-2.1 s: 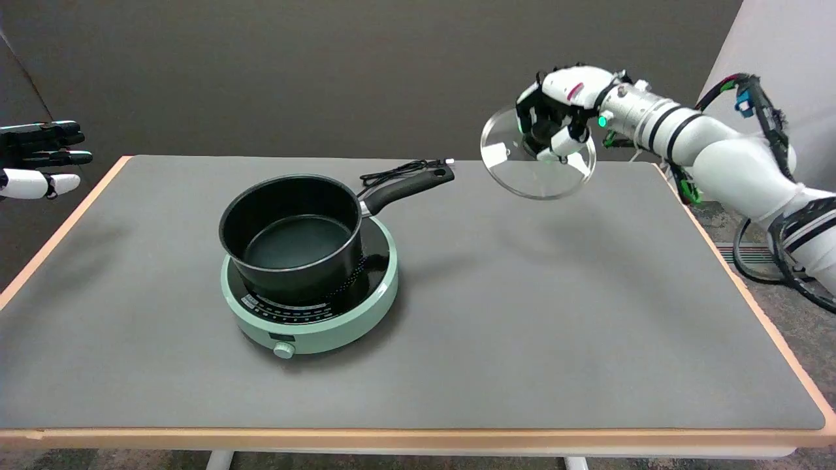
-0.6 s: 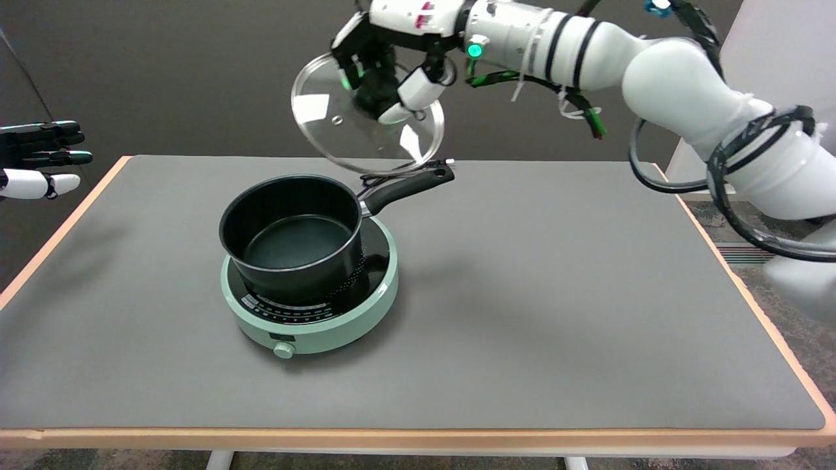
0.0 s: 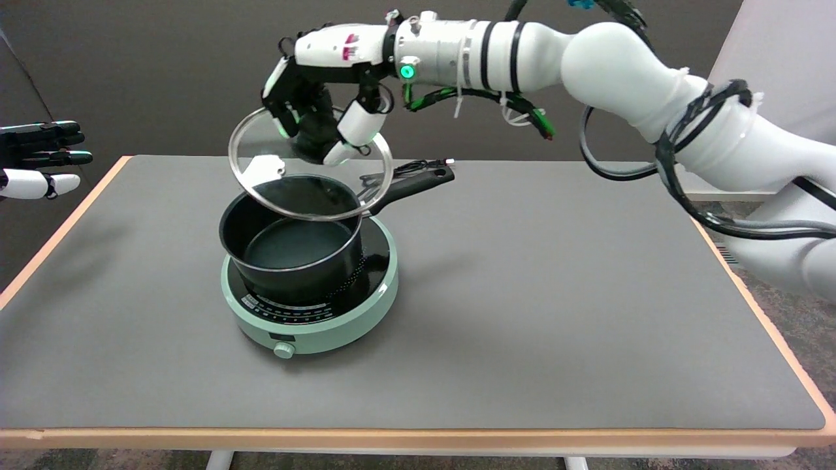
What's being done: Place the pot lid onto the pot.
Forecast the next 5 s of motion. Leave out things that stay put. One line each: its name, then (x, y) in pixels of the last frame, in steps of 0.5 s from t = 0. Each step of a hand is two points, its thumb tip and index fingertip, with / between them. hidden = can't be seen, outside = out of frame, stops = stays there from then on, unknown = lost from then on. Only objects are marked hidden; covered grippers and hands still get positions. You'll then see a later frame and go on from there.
glass pot lid with black knob: (311, 162) (293, 174) (275, 186) (273, 201) (278, 207) (286, 209) (291, 214) (293, 221) (291, 224) stops
right robot hand: (329, 161)/(295, 140) (309, 171)/(277, 152) (289, 182)/(258, 163) (285, 197)/(254, 177) (289, 203)/(257, 183) (297, 205)/(264, 186) (303, 210)/(267, 192) (304, 216)/(268, 198) (302, 218)/(265, 200) (298, 218)/(260, 201) (297, 222)/(259, 205)

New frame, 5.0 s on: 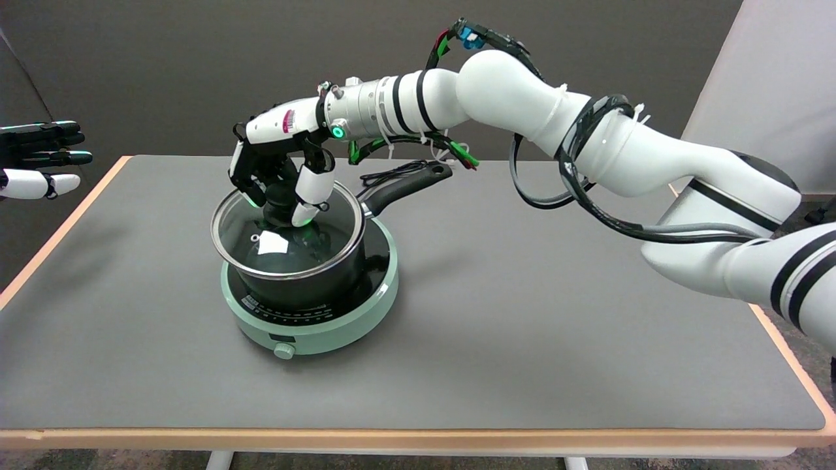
right robot hand: (297, 222)/(259, 205) (291, 221)/(252, 210) (277, 221)/(247, 211) (278, 217)/(248, 209) (273, 219)/(230, 180) (268, 221)/(211, 151) (278, 180)/(225, 85) (345, 117)/(338, 30) (444, 59)/(503, 0) (581, 31)/(624, 0) (636, 68)/(656, 34)

